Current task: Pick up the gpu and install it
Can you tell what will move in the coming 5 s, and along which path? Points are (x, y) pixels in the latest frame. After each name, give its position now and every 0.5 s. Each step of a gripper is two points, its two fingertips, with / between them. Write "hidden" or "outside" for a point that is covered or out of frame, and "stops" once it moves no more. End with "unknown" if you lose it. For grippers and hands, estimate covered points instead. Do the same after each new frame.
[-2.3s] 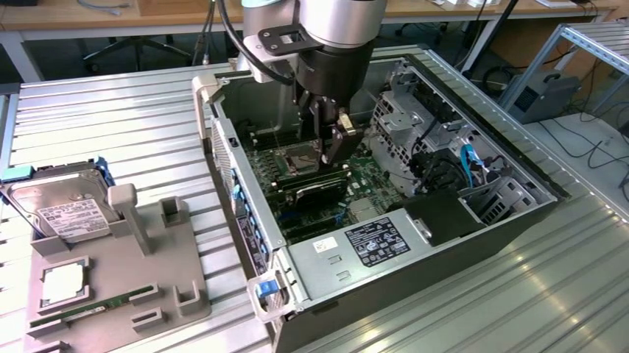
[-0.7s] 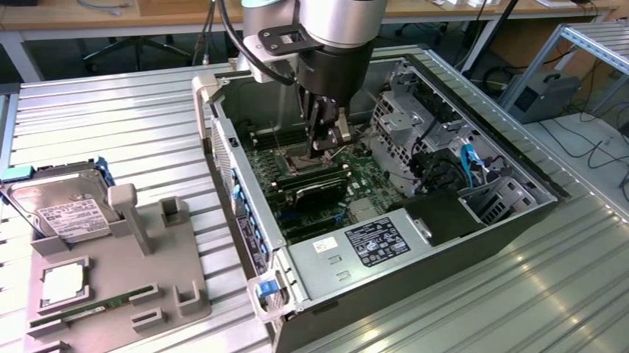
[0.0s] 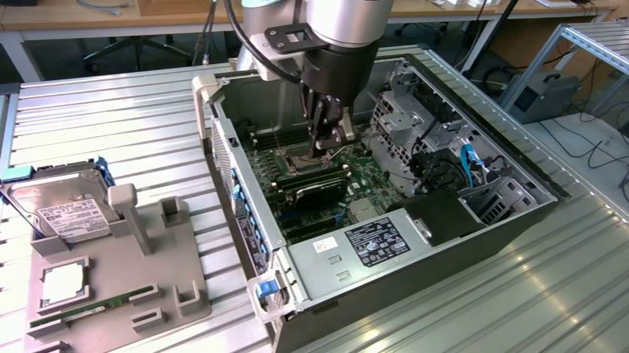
black robot gripper: (316, 157)/(314, 153) (316, 155)/(314, 151) (313, 157)/(311, 153) (311, 161)/(309, 157) (308, 164)/(306, 160) (308, 167)/(306, 164) (308, 173)/(306, 169) (306, 180)/(304, 176) (305, 184)/(303, 180) stops

